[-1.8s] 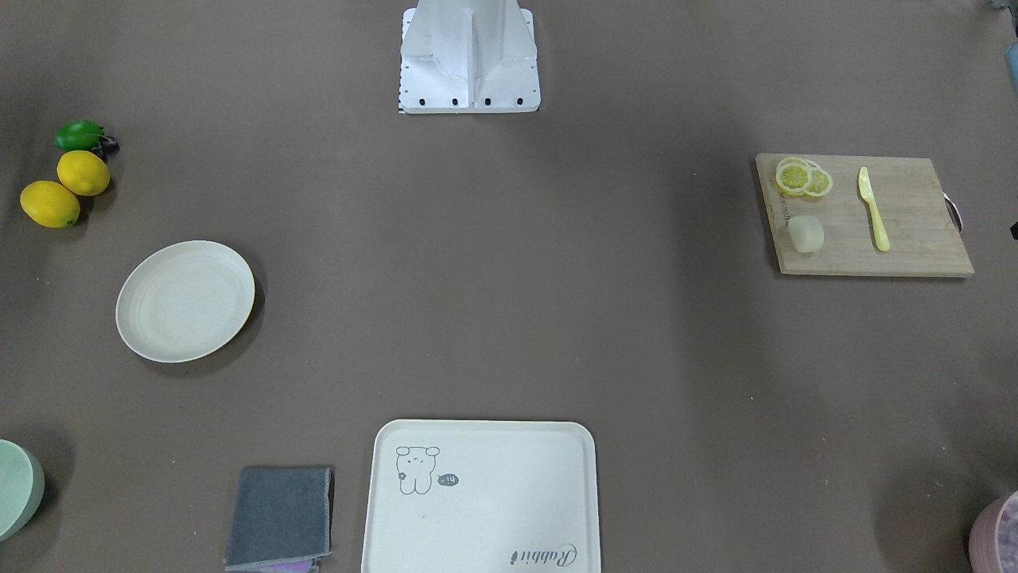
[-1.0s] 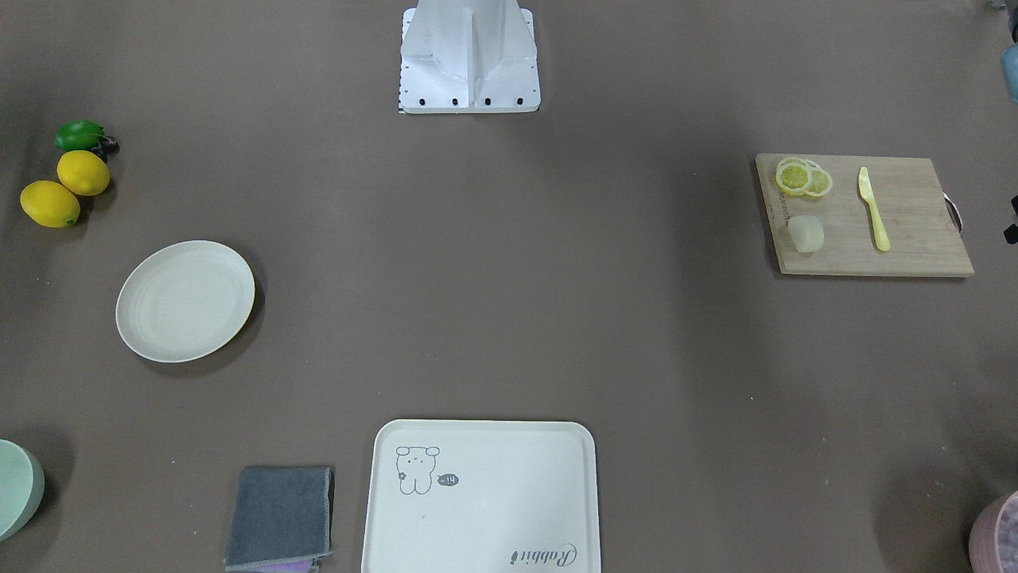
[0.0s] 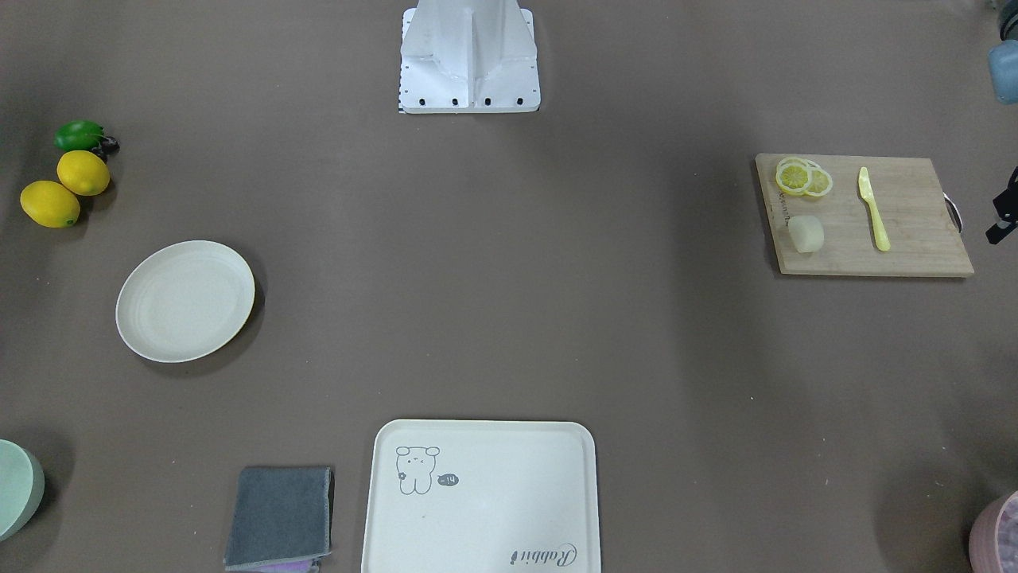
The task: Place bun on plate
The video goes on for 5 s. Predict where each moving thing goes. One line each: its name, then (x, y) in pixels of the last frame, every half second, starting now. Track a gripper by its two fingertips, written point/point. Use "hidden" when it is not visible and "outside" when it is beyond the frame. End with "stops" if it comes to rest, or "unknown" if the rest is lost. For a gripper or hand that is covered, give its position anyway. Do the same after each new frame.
round cream plate: (184, 301) (184, 301) (184, 301) (184, 301) (184, 301) (190, 300) (215, 296) (240, 292) (276, 285) (377, 268) (477, 250)
robot's left gripper: outside/(992, 240) outside/(979, 239) outside/(978, 238) outside/(975, 231) outside/(973, 227) outside/(973, 226) outside/(973, 225) outside/(970, 226) (971, 247)/(915, 242) (898, 245)/(845, 245) (864, 230)/(816, 231)
robot's right gripper: outside outside outside outside (97, 296)/(43, 306) (144, 303)/(101, 311) (143, 305)/(123, 309) (143, 305)/(140, 305) (225, 283)/(223, 283) (378, 257)/(376, 257) (432, 242)/(430, 242)

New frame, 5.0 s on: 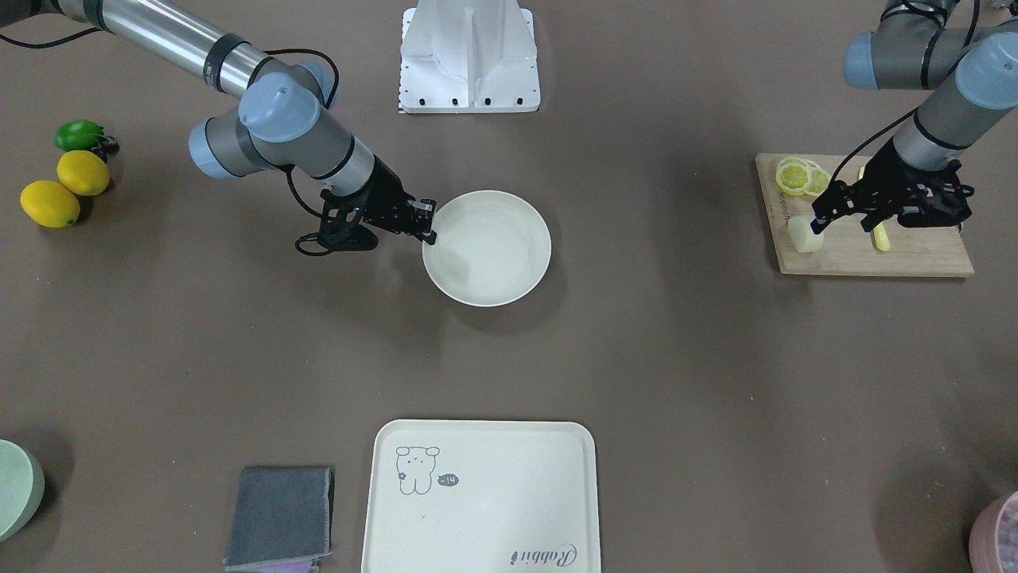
pale steamed bun: (806, 234) (806, 234) (797, 238) (766, 250) (735, 262) (658, 261) (569, 257) (503, 255) (500, 255) stops
robot's left gripper: (862, 229)/(815, 230) (831, 229)/(787, 230) (817, 231)/(786, 232) (800, 230)/(786, 230) (745, 253)/(730, 252) (631, 255)/(615, 256) (538, 243)/(522, 245) (505, 251)/(489, 253) (504, 248)/(474, 250) (531, 245)/(477, 247) (683, 285)/(621, 283)
robot's right gripper: (435, 242)/(432, 242) (439, 244)/(437, 244) (449, 246)/(432, 246) (454, 246)/(412, 248) (381, 279)/(336, 279) (233, 309)/(183, 312) (79, 308)/(20, 317) (16, 292)/outside (12, 286)/outside (8, 283)/outside outside

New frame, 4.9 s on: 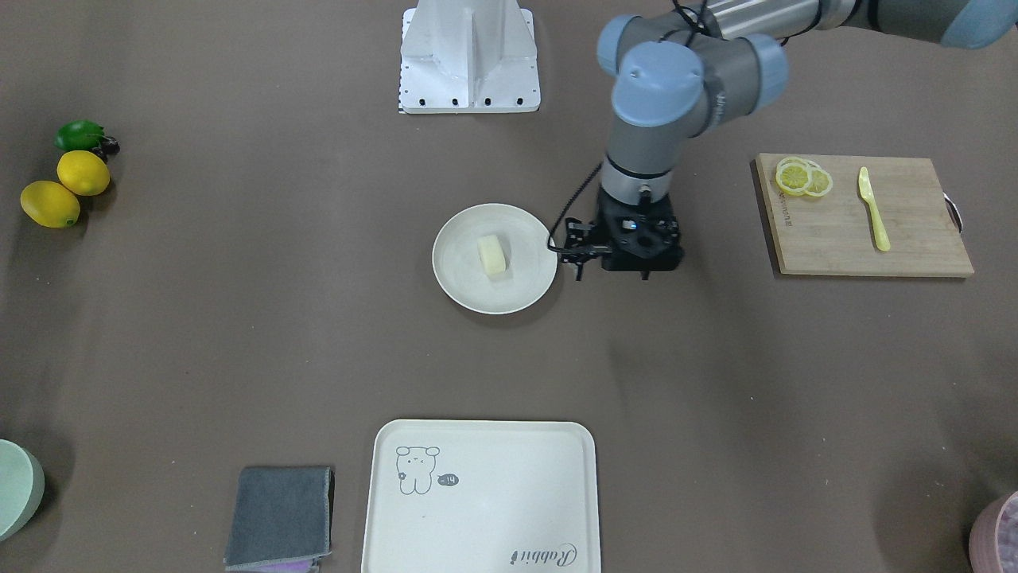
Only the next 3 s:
robot's left gripper: (641, 275)/(581, 275) (890, 305)/(818, 292) outside/(999, 263) outside outside stops

